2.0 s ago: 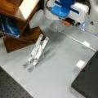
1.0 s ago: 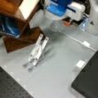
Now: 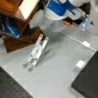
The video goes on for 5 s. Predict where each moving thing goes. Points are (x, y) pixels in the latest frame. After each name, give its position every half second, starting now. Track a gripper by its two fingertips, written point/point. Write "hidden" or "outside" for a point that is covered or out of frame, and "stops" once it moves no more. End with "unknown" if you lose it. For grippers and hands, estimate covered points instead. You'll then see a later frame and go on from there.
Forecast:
cream book: (29, 5) (29, 5) (29, 5) (29, 5) (29, 5) (29, 5) (29, 5) (30, 6) (34, 10) (44, 17) (46, 24)
gripper: (49, 4)/(61, 14) outside/(55, 9) outside/(48, 4) outside/(43, 1) outside/(43, 0) outside outside outside outside/(45, 0) (54, 6)/(55, 7) (59, 16)/(60, 17)

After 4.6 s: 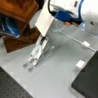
cream book: (46, 18) (47, 26) (47, 34) (44, 38) (41, 39) (38, 40) (39, 40) (40, 41) (39, 43) stops
gripper: (56, 8)/(56, 9) (59, 18)/(60, 18) (57, 28)/(58, 28) (51, 34)/(52, 34) (45, 34)/(46, 35) (44, 35)/(45, 35) (46, 35)/(47, 35) (48, 35)/(49, 35) (47, 35)/(52, 36) (46, 36)/(55, 37) (54, 33)/(65, 37)

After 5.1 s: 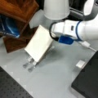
gripper: (55, 33)/(67, 36) (66, 32)/(78, 38) (73, 33)/(86, 39) (78, 27)/(91, 33) (83, 24)/(95, 29) (84, 24)/(96, 29) (84, 24)/(96, 30) (86, 29)/(92, 32) (88, 33)/(88, 33) (88, 34)/(88, 34) (85, 38)/(85, 38)

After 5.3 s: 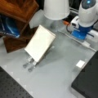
gripper: (84, 39)/(84, 39) (84, 41)/(84, 41) (84, 42)/(84, 42) (83, 43)/(83, 43) (83, 43)/(83, 43) (84, 38)/(84, 38) (85, 36)/(85, 36) (87, 33)/(87, 33) (86, 33)/(90, 34) (82, 33)/(94, 38) (81, 35)/(96, 40)

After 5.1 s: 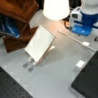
gripper: (81, 35)/(95, 40) (76, 41)/(91, 46) (74, 48)/(88, 53) (73, 52)/(87, 56) (70, 58)/(83, 60) (72, 61)/(84, 62) (74, 63)/(85, 63) (76, 64)/(86, 63) (76, 65)/(86, 63) (77, 65)/(86, 63) (79, 65)/(84, 64)

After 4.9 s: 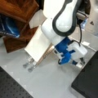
black box lid with white handle: (90, 78) (90, 78) (90, 77) (91, 77) (93, 78) (95, 80) hidden hidden hidden hidden hidden
gripper: (78, 66)/(85, 64) (81, 64)/(82, 64) (82, 64)/(83, 64) (84, 63)/(84, 62) (88, 59)/(89, 59) (95, 58)/(96, 58) outside outside outside outside outside

